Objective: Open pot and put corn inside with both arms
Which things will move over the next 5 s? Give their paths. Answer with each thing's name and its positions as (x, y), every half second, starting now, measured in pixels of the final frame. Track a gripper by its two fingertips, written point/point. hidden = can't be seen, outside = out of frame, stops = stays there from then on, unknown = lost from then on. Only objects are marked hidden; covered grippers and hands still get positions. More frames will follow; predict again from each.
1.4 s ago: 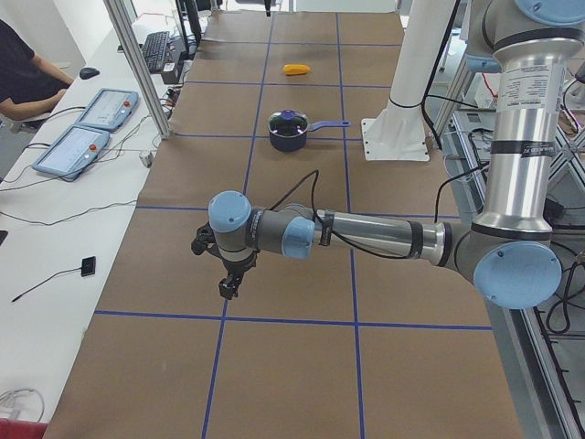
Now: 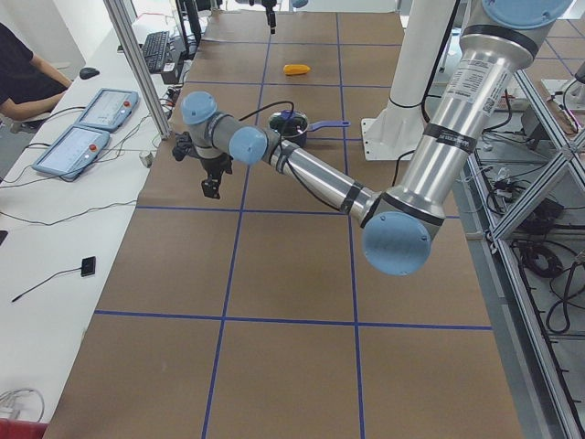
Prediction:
robot's left gripper: (217, 197)/(229, 174) (225, 150)/(235, 131) (242, 124)/(250, 108) (263, 116)/(269, 100) (278, 115)/(283, 101) (285, 117)/(290, 103) (288, 116)/(293, 102) (286, 119)/(291, 105) stops
robot's right gripper: (274, 33)/(271, 25) (276, 37)/(273, 29) (280, 48)/(277, 38) (285, 56)/(282, 47) (289, 65)/(286, 56) (292, 68)/(289, 58) (297, 70)/(294, 61) (299, 72)/(295, 63) (299, 73)/(297, 67) stops

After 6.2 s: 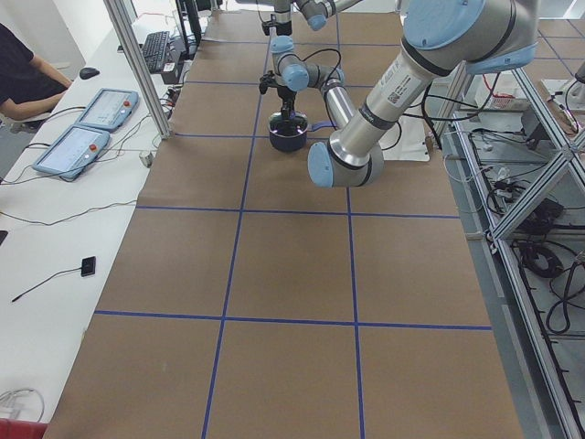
glass pot lid with blue knob: (288, 121) (285, 120) (277, 121) (261, 133) (247, 163) (244, 190) (244, 209) (244, 224) (246, 227) (249, 226) (253, 230)
yellow corn cob: hidden hidden (278, 60) hidden (292, 95) (297, 105) (294, 118) (290, 129) (288, 136) stops
robot's left gripper: (288, 124)/(292, 113) (289, 123)/(292, 114) (279, 118)/(282, 107) (261, 131)/(265, 120) (245, 163)/(253, 151) (242, 192)/(251, 181) (241, 219)/(249, 207) (243, 225)/(251, 213) (243, 230)/(252, 218) (247, 227)/(255, 214) (251, 230)/(259, 217)
robot's right gripper: (288, 62)/(286, 59) (285, 62)/(284, 59) (279, 64)/(277, 61) (282, 79)/(280, 75) (293, 98)/(291, 94) (299, 110)/(297, 105) (300, 114)/(298, 109) (301, 114)/(296, 103) stops

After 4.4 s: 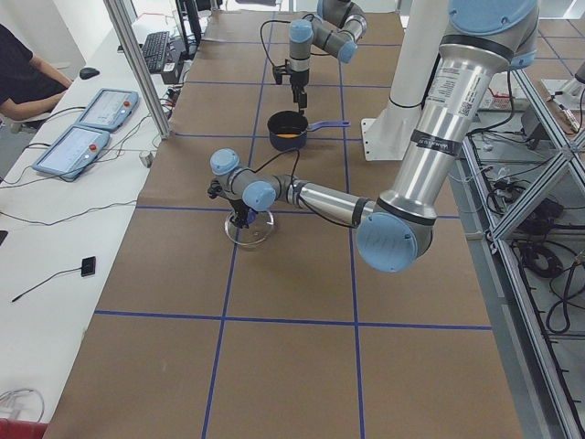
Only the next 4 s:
glass pot lid with blue knob: (249, 226) (253, 229) (256, 232) (258, 234) (258, 234) (258, 234) hidden hidden hidden
robot's left gripper: (247, 227)/(255, 214) (250, 230)/(258, 217) (254, 233)/(263, 219) (252, 233)/(265, 214) (236, 234)/(250, 214) (216, 257)/(231, 233) (214, 294)/(231, 266) stops
robot's right gripper: (301, 115)/(296, 103) (301, 115)/(296, 103) (301, 115)/(296, 103) (299, 114)/(295, 103) (276, 92)/(272, 81) (259, 66)/(258, 55) (250, 44)/(251, 32) (260, 20)/(261, 10) (275, 13)/(277, 5)

